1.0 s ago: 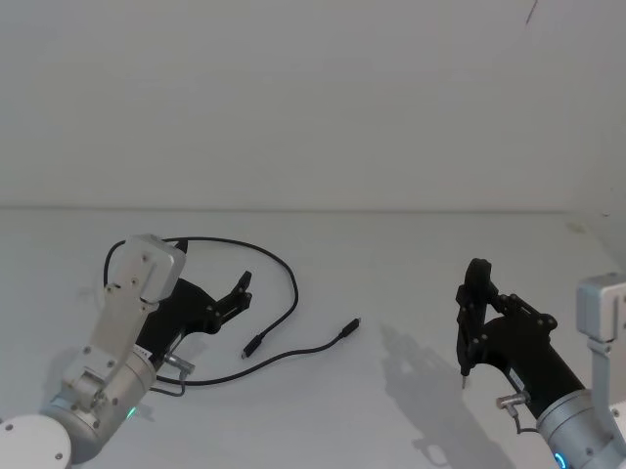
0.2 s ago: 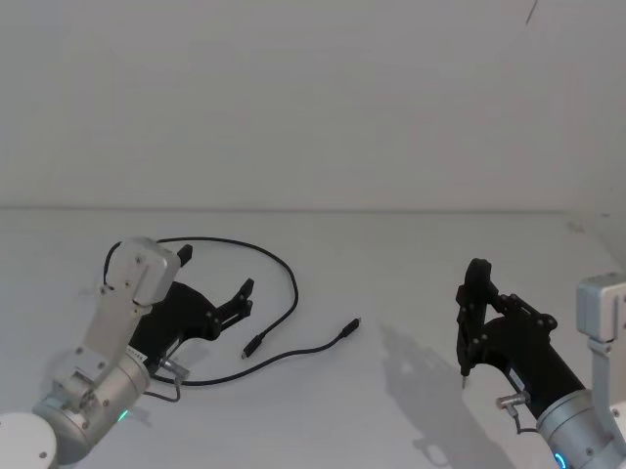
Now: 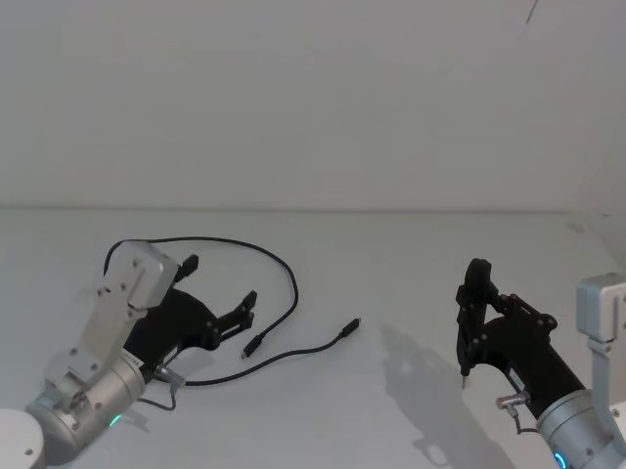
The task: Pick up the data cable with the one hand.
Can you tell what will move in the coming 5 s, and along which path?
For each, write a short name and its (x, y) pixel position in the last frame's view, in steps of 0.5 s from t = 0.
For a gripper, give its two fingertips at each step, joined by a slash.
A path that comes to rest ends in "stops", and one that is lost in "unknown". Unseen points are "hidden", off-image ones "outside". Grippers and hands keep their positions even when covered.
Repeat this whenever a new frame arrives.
left gripper: (195, 257)/(253, 292) (215, 299)/(260, 338) (231, 320)/(264, 368) (250, 325)/(277, 373) (271, 333)/(292, 375) (285, 340)/(297, 365) (289, 347)/(292, 356) (282, 342)/(283, 348) stops
right gripper: (476, 260)/(486, 263) (476, 260)/(486, 263) (476, 260)/(486, 263) (476, 260)/(486, 263) (476, 259)/(486, 262) (476, 255)/(486, 258) (476, 255)/(486, 258) (476, 256)/(486, 259) (473, 253)/(483, 256) (451, 221)/(461, 225) (423, 201)/(433, 205)

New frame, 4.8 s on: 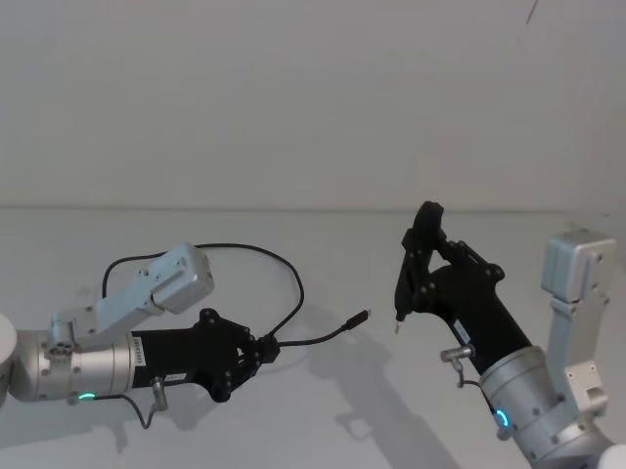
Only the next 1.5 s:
right gripper: (429, 202)/(439, 206) (414, 199)/(424, 203) (402, 196)/(412, 200) (400, 194)/(410, 198)

